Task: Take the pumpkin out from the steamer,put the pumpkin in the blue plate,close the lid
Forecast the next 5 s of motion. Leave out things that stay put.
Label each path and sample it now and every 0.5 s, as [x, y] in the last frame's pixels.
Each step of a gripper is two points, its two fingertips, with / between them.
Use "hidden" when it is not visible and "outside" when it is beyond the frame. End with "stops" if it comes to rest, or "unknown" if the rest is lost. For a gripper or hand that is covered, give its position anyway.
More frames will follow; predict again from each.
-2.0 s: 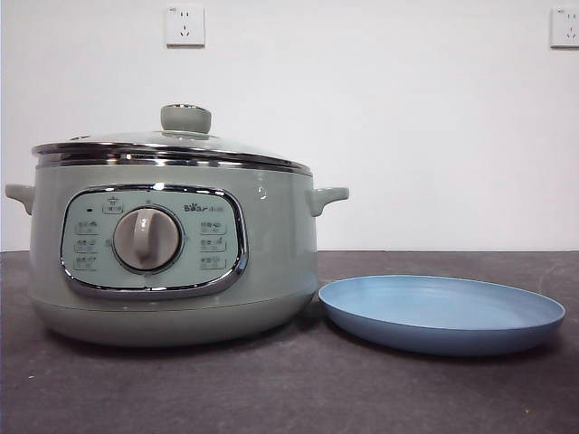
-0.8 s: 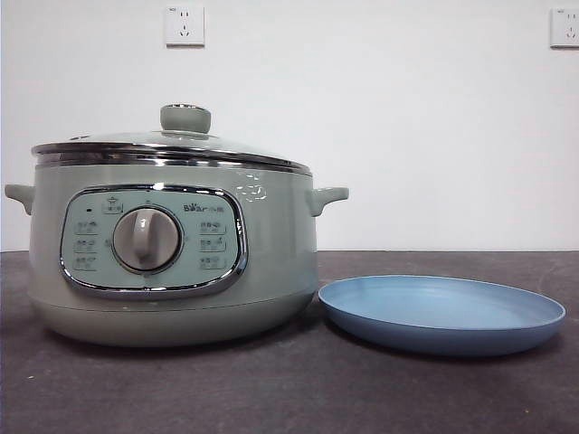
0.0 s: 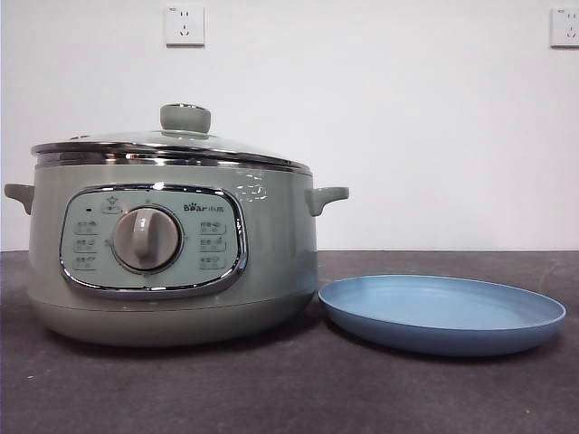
glass steamer lid: [174, 147] [174, 147] [174, 147] [174, 147] [174, 147] [174, 144] [161, 91] [139, 13] hidden hidden hidden
left gripper: outside outside [120, 14]/[167, 0] [156, 83]/[211, 61] [164, 131]/[220, 125] [169, 128]/[214, 124] [171, 120]/[215, 117] outside outside outside outside
right gripper: outside [529, 0]/[530, 2] [534, 8]/[535, 12] [537, 16]/[539, 21] [539, 20]/[540, 25] [539, 21]/[541, 26] [510, 19]/[512, 25] [393, 29]/[415, 42] [212, 65]/[284, 95] [146, 182]/[232, 201] [208, 145]/[294, 152]

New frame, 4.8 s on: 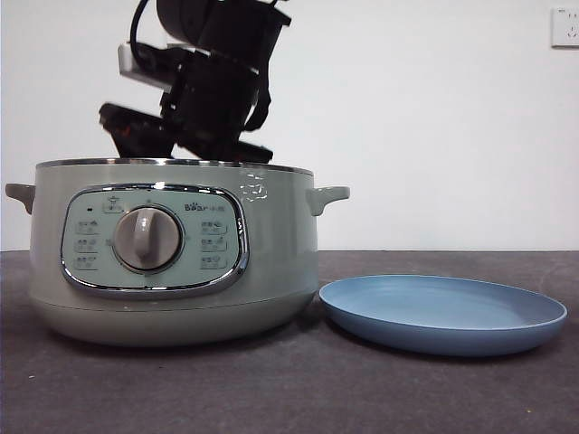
glass steamer lid: hidden hidden hidden hidden hidden hidden [138, 98] [169, 142] [175, 148] stops
small orange pumpkin: hidden [368, 3] [431, 89] [459, 192] [444, 277] [447, 289] stops
left gripper: outside outside outside outside outside outside [134, 70]/[182, 73] [165, 127]/[213, 123] [169, 132]/[215, 128] [169, 132]/[215, 128] [145, 88]/[196, 75]
right gripper: [140, 231]/[222, 244] [322, 2]/[416, 2] [385, 91]/[482, 84] [414, 196]/[507, 184] [396, 279]/[486, 271] [396, 195]/[493, 206] [423, 16]/[501, 50] [474, 0]/[514, 18] [482, 0]/[514, 19] [513, 19]/[523, 29] [521, 24]/[525, 30]

